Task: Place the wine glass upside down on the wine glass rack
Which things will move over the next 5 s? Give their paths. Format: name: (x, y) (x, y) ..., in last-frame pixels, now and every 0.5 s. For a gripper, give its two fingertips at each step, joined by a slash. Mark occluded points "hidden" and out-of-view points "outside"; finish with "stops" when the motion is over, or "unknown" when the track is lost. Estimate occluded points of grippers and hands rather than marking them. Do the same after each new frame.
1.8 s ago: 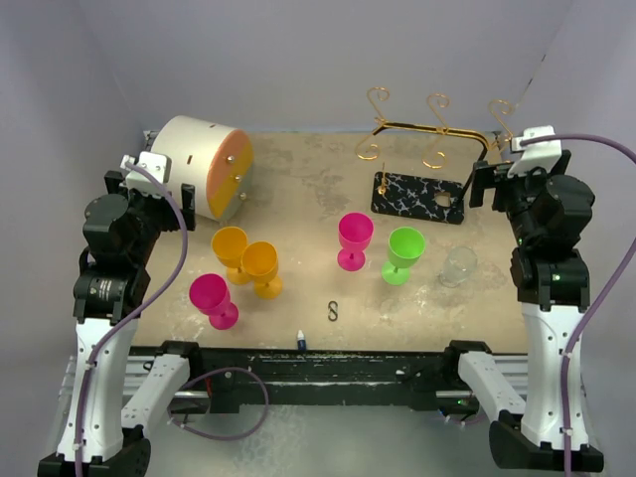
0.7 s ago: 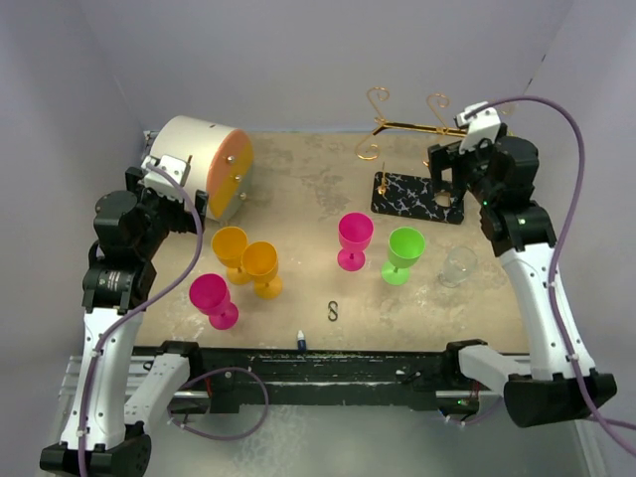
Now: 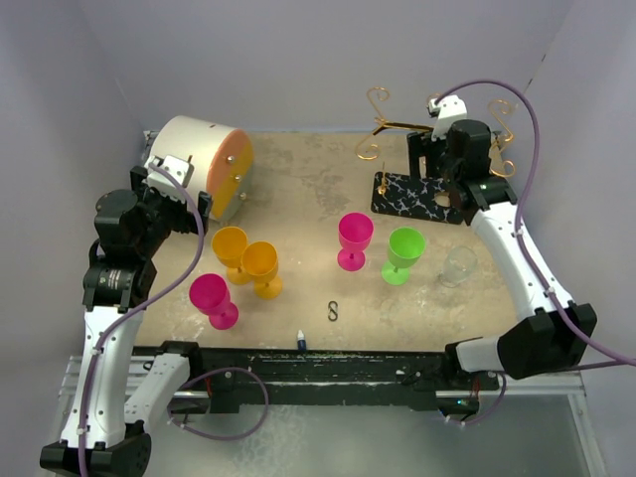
gold wine glass rack with black marble base: (429, 165) (429, 165) (424, 167) (413, 169) (398, 173) (390, 176) stops
pink plastic wine glass: (214, 301) (214, 301) (214, 301) (214, 301) (214, 301) (214, 301) (214, 301) (214, 301) (194, 294) (174, 263) (207, 194)
robot's left gripper: (171, 184)/(211, 200) (174, 184)/(214, 201) (177, 185)/(216, 203) (179, 185)/(218, 203) (187, 189)/(224, 208) (195, 209)/(226, 233) (194, 253)/(213, 283) (204, 278)/(210, 290) (192, 281)/(192, 281) (155, 243)/(155, 243) (179, 176)/(179, 176)
robot's right gripper: (413, 158)/(448, 150) (419, 156)/(441, 151) (416, 157)/(438, 151) (397, 163)/(417, 155) (385, 167)/(406, 159) (373, 172)/(393, 164) (376, 169)/(413, 152) (385, 173)/(421, 154) (388, 172)/(424, 154) (379, 180)/(409, 150) (355, 161)/(375, 127)

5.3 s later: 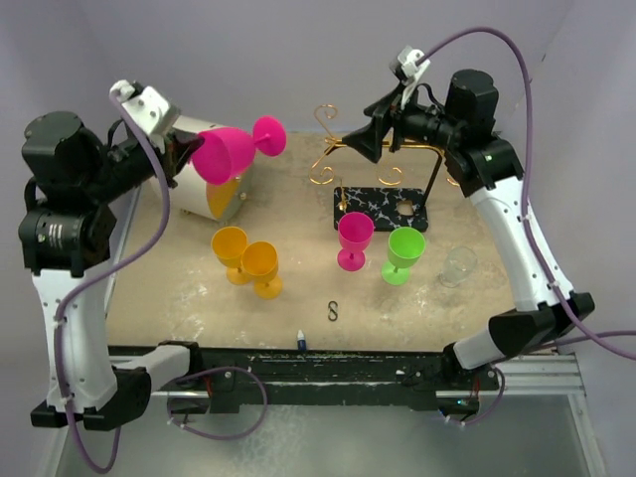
pink plastic wine glass: (236, 151) (261, 116) (263, 116) (264, 116) (276, 112) (335, 82) (379, 59) (374, 73) (354, 109) (344, 125) (329, 135)
robot's left gripper: (203, 137)/(203, 137) (226, 105)/(226, 105) (230, 102)/(230, 102) (229, 107)/(229, 107) (217, 103)/(237, 117) (179, 105)/(221, 124) (177, 111)/(220, 133) (176, 111)/(219, 135) (173, 113)/(216, 138) (165, 113)/(210, 139) (161, 113)/(207, 138)
robot's right gripper: (343, 138)/(363, 112) (318, 130)/(331, 120) (306, 124)/(316, 117) (306, 115)/(308, 115) (317, 110)/(317, 110) (378, 81)/(378, 81) (430, 47)/(430, 47) (398, 55)/(398, 55) (371, 95)/(371, 95) (356, 102)/(356, 102) (339, 112)/(339, 112)

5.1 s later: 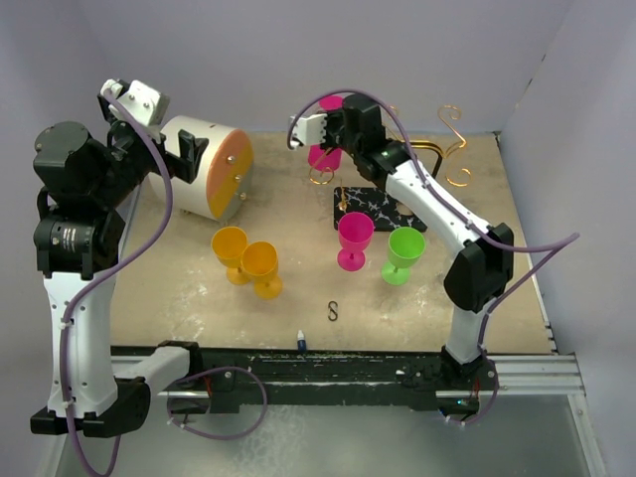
pink plastic wine glass: (327, 136) (320, 132) (316, 127) (322, 128) (330, 137) (336, 143) (336, 143) (332, 140) (327, 136) stops
robot's left gripper: (160, 113)/(207, 138) (159, 113)/(206, 138) (159, 113)/(205, 138) (159, 113)/(205, 138) (158, 113)/(205, 138) (158, 117)/(205, 143) (165, 129)/(208, 155) (195, 188)/(223, 218) (210, 214)/(226, 234) (226, 230)/(232, 239) (222, 234)/(222, 234)
robot's right gripper: (337, 111)/(337, 111) (325, 108)/(325, 108) (325, 103)/(325, 103) (332, 102)/(332, 102) (337, 112)/(337, 111) (342, 114)/(342, 109) (353, 115)/(355, 106) (371, 121)/(382, 98) (370, 121)/(393, 92) (368, 124)/(392, 95) (366, 128)/(389, 99)

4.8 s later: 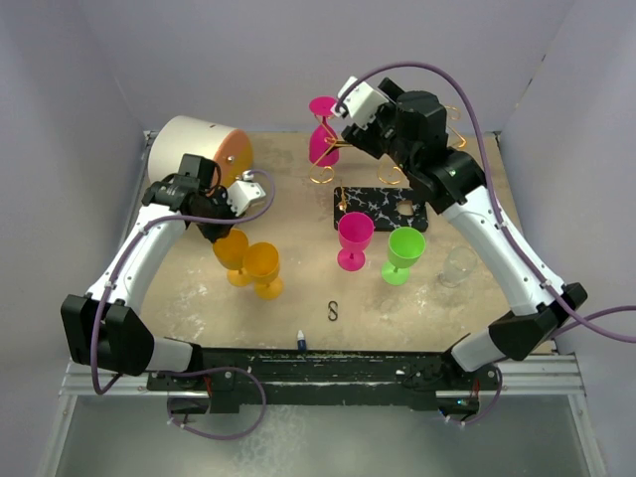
orange plastic wine glass: (234, 256) (210, 255) (198, 228) (221, 175) (272, 120) (293, 103) (301, 101) (336, 86) (408, 52) (447, 44) (434, 76)
robot's left gripper: (227, 233)/(228, 235) (207, 235)/(207, 235) (174, 230)/(174, 230) (190, 166)/(190, 166) (243, 104)/(243, 104) (256, 85)/(256, 85) (262, 89)/(262, 89) (246, 95)/(273, 120) (203, 99)/(243, 130) (203, 106)/(242, 137) (200, 106)/(239, 137)
robot's right gripper: (367, 126)/(390, 97) (366, 131)/(389, 101) (365, 132)/(390, 100) (360, 126)/(392, 91) (361, 117)/(390, 85) (337, 118)/(351, 106) (342, 105)/(342, 105) (368, 93)/(368, 93) (456, 51)/(456, 51) (496, 35)/(497, 35) (460, 66)/(460, 66)

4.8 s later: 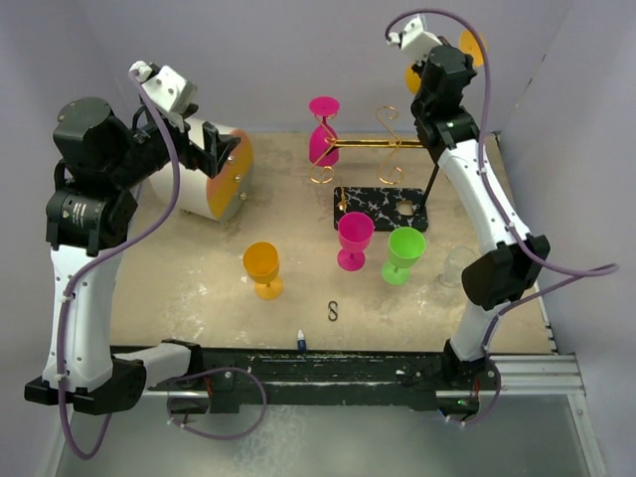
orange plastic wine glass: (440, 66) (426, 91) (411, 115) (398, 124) (385, 132) (376, 138) (375, 136) (379, 132) (382, 134) (385, 137) (387, 140)
robot's right gripper: (469, 55)/(469, 55) (441, 84)/(441, 83) (428, 95)/(428, 95) (414, 102)/(414, 102) (399, 108)/(399, 108) (386, 117)/(386, 117) (383, 112)/(383, 112) (387, 107)/(387, 107) (394, 111)/(394, 111) (399, 114)/(399, 113) (403, 119)/(403, 116)

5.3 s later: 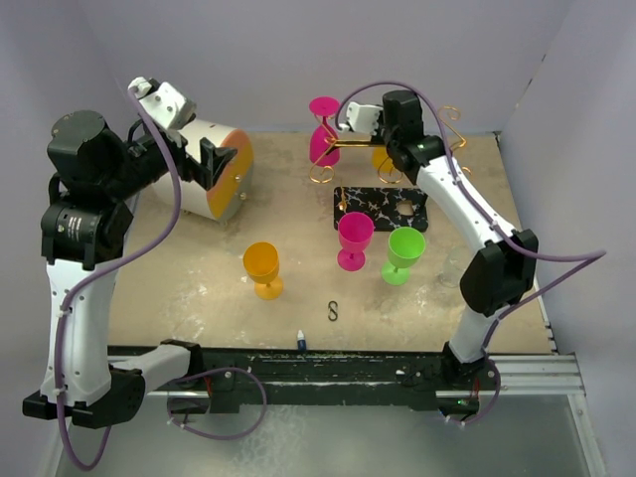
orange plastic wine glass: (262, 269) (262, 269) (262, 269) (262, 269) (262, 269) (262, 270) (255, 270) (257, 251) (263, 227) (271, 163) (281, 116)
robot's left gripper: (197, 114)/(236, 148) (196, 117)/(234, 149) (205, 142)/(237, 176) (239, 210)/(253, 238) (263, 241)/(267, 255) (263, 249)/(263, 251) (256, 250)/(256, 250) (254, 229)/(254, 229) (250, 207)/(250, 207) (242, 142)/(242, 142) (248, 94)/(248, 94)
robot's right gripper: (408, 119)/(409, 113) (421, 125)/(425, 114) (442, 118)/(457, 94) (436, 121)/(471, 87) (438, 125)/(474, 92) (438, 127)/(474, 93) (438, 127)/(474, 94) (428, 131)/(461, 95) (405, 137)/(433, 95) (384, 140)/(408, 100) (369, 118)/(392, 88)

